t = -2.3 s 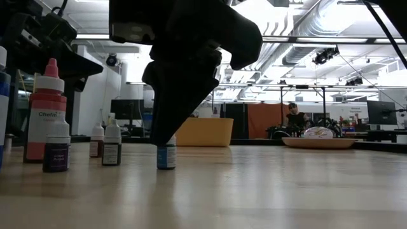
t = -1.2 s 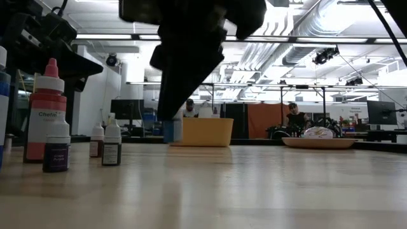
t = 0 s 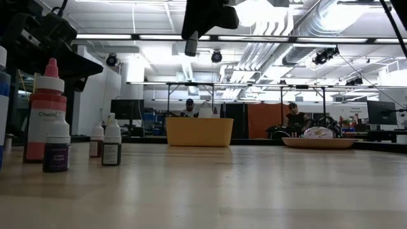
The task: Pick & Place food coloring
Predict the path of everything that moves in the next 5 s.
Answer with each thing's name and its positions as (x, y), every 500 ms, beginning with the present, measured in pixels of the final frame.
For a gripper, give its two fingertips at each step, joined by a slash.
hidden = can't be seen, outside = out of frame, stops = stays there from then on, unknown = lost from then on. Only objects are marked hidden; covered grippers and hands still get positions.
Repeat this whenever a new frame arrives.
small blue food coloring bottle: (191, 42) (194, 58) (198, 75) (206, 92) (215, 109) (222, 116) hidden hidden hidden hidden hidden
right gripper: (185, 38)/(193, 36) (190, 56)/(197, 55) (196, 73)/(201, 73) (205, 89)/(211, 89) (215, 106)/(220, 105) (220, 116)/(226, 116) (222, 122)/(227, 122) (220, 125)/(225, 125) (219, 124)/(227, 125) (216, 118)/(228, 118) (211, 92)/(219, 93)

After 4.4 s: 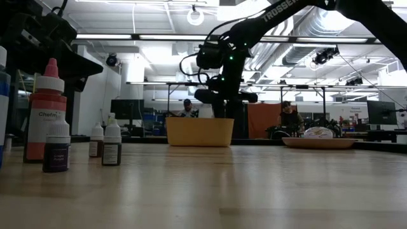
right gripper: (217, 123)/(230, 123) (212, 97)/(221, 98) (207, 53)/(210, 52) (235, 62)/(235, 60) (233, 78)/(235, 59) (184, 78)/(184, 59) (136, 90)/(132, 78) (111, 112)/(106, 104) (113, 128)/(114, 114) (114, 129)/(115, 116) (107, 136)/(113, 128)

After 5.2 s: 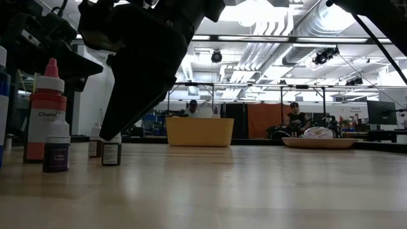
small dark bottle with white label: (112, 144) (112, 126) (113, 97) (142, 88) (171, 79) (189, 86) (200, 94) hidden hidden hidden hidden
right gripper: (105, 139)/(113, 132) (107, 121)/(114, 117) (109, 91)/(116, 88) (138, 84)/(145, 82) (167, 77)/(174, 76) (185, 83)/(192, 83) (196, 94)/(202, 94) (190, 104)/(197, 105) (183, 114)/(192, 115) (176, 119)/(186, 120) (162, 83)/(169, 86)

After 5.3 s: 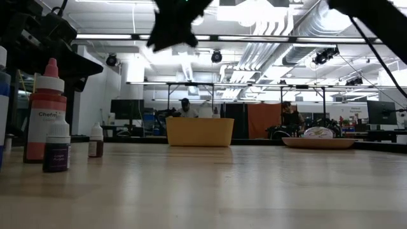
right gripper: (148, 46)/(155, 52) (130, 5)/(132, 3) (88, 19)/(91, 17) (46, 34)/(51, 32) (18, 48)/(36, 54) (3, 40)/(26, 57) (0, 44)/(11, 60) (0, 50)/(8, 64) (0, 55)/(6, 67) stops

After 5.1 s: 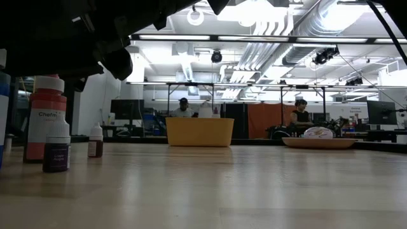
large blue food coloring bottle: (1, 107) (1, 107) (1, 107) (1, 107) (6, 75) (49, 14) (124, 10) (165, 38) (183, 58) (197, 77) (197, 97)
right gripper: (0, 53)/(3, 69) (0, 52)/(1, 63) (0, 51)/(0, 61) (0, 51)/(0, 60) (0, 21)/(13, 31) outside outside (160, 21)/(168, 20) (179, 44)/(187, 44) (193, 64)/(201, 64) (193, 85)/(202, 85)

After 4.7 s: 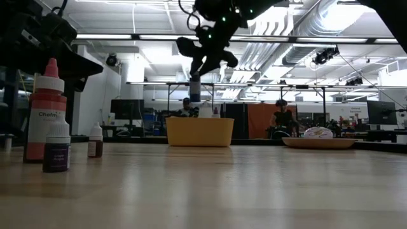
large blue food coloring bottle: (195, 87) (198, 104) (202, 117) (207, 120) stops
right gripper: (191, 74)/(200, 74) (195, 92)/(203, 92) (199, 105)/(207, 106) (203, 109)/(212, 110) (203, 110)/(212, 111) (200, 110)/(209, 112) (178, 81)/(187, 83) (151, 43)/(157, 49) (139, 20)/(143, 28) (125, 33)/(131, 37) (92, 75)/(102, 78)

